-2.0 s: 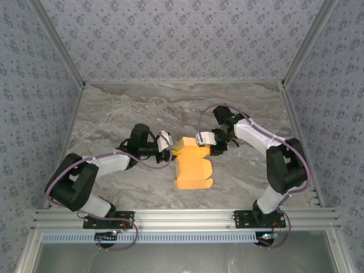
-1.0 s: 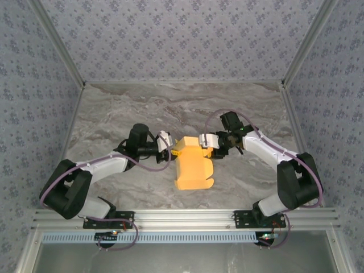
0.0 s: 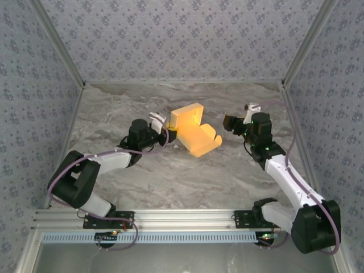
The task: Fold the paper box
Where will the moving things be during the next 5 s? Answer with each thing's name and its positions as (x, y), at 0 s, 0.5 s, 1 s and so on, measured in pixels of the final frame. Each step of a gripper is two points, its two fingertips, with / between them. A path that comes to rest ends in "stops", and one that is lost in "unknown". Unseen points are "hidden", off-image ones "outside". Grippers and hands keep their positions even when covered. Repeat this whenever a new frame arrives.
orange paper box: (193, 129) (190, 118) (194, 117) (200, 124) (202, 133) (201, 141) (201, 150) (201, 150) (201, 153) (202, 157) (205, 159)
robot's left gripper: (173, 126)/(177, 129) (168, 118)/(174, 120) (169, 119)/(175, 120) (159, 124)/(172, 127) (152, 125)/(166, 127) (159, 132)/(171, 135) (161, 111)/(171, 99) (180, 132)/(186, 118) (187, 136)/(193, 123) (187, 147)/(194, 134) (176, 147)/(184, 131)
robot's right gripper: (227, 117)/(242, 118) (214, 125)/(218, 138) (210, 122)/(210, 123) (217, 111)/(218, 111) (207, 130)/(207, 129) (193, 129)/(197, 117) (236, 119)/(249, 134) (224, 133)/(227, 153) (221, 134)/(221, 150) (219, 136)/(220, 151) (219, 139)/(222, 158)

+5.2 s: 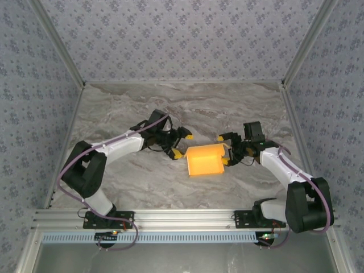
orange paper box: (206, 159) (208, 160) (208, 160) (200, 155) (191, 150) (188, 148) (187, 148) (186, 148) (188, 150) (188, 152) (189, 154)
robot's left gripper: (183, 154)/(192, 139) (185, 154)/(193, 139) (183, 160)/(191, 146) (184, 157)/(191, 144) (180, 148)/(185, 136) (172, 150)/(178, 136) (162, 144)/(168, 130) (168, 141)/(172, 130) (171, 144)/(176, 133) (172, 151)/(176, 142) (166, 151)/(172, 144)
robot's right gripper: (219, 141)/(222, 158) (219, 137)/(224, 156) (214, 141)/(224, 156) (208, 143)/(217, 156) (195, 137)/(204, 149) (202, 132)/(213, 147) (200, 131)/(209, 144) (194, 130)/(202, 142) (193, 131)/(201, 142) (195, 135)/(204, 146) (202, 138)/(213, 149)

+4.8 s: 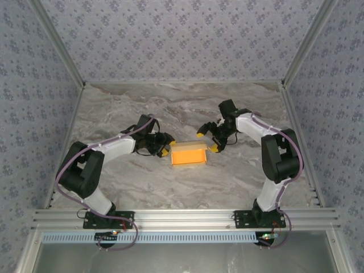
orange paper box: (189, 154) (189, 154) (189, 154) (189, 155) (188, 153) (187, 150) (186, 148) (185, 145) (184, 144) (183, 142) (183, 140)
robot's left gripper: (169, 151)/(174, 144) (164, 148)/(170, 142) (158, 141)/(168, 137) (160, 148)/(175, 147) (167, 154)/(176, 155) (167, 148)/(173, 148) (168, 148)/(172, 146) (168, 147)/(170, 146) (167, 147)/(169, 145) (165, 146)/(168, 143) (162, 133)/(175, 143)
robot's right gripper: (199, 137)/(210, 149) (206, 137)/(216, 148) (203, 144)/(217, 148) (203, 156)/(218, 157) (205, 145)/(220, 148) (201, 153)/(215, 154) (199, 151)/(211, 144) (202, 134)/(211, 139) (195, 135)/(202, 145) (191, 135)/(195, 142) (192, 135)/(195, 143)

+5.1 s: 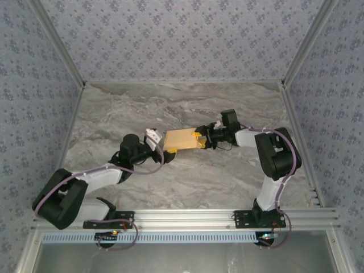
orange paper box: (183, 139) (187, 139) (189, 138) (189, 140) (189, 143) (189, 143) (189, 143) (188, 142) stops
robot's left gripper: (164, 134)/(176, 149) (173, 139)/(176, 155) (178, 135)/(179, 143) (178, 137)/(180, 146) (177, 140)/(178, 148) (175, 142)/(176, 150) (176, 139)/(178, 148) (177, 139)/(179, 148) (178, 138)/(180, 147) (178, 138)/(180, 146) (177, 135)/(181, 145)
robot's right gripper: (193, 135)/(195, 142) (197, 134)/(199, 142) (198, 132)/(202, 146) (214, 128)/(224, 138) (215, 145)/(228, 140) (204, 135)/(211, 130) (203, 140)/(211, 134) (202, 131)/(205, 130) (202, 133)/(204, 133) stops

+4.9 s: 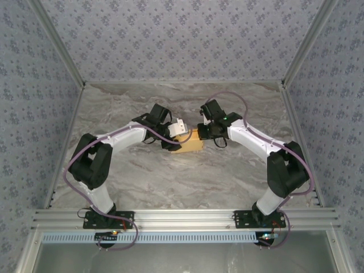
robot's left gripper: (178, 136)/(181, 146) (162, 120)/(176, 134) (162, 132)/(173, 135) (166, 134)/(170, 135) (166, 134)/(168, 135) (167, 137)/(168, 136) (167, 137)/(168, 136) stops

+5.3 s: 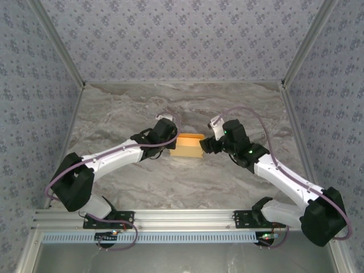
orange paper box: (187, 146) (187, 146) (187, 147) (186, 145) (186, 143) (186, 141) (187, 139) stops
robot's left gripper: (170, 137)/(170, 137) (170, 137)/(170, 137) (171, 138)/(171, 138) (162, 139)/(173, 141) (153, 138)/(171, 137) (161, 142)/(173, 137) (164, 140)/(173, 136) (164, 138)/(173, 135) (164, 138)/(174, 134) (163, 138)/(174, 134) (162, 123)/(175, 119)
robot's right gripper: (202, 140)/(215, 132) (197, 152)/(205, 132) (195, 149)/(197, 134) (194, 146)/(195, 135) (195, 144)/(197, 134) (195, 144)/(197, 134) (195, 146)/(198, 134) (200, 149)/(203, 135) (197, 147)/(200, 134) stops

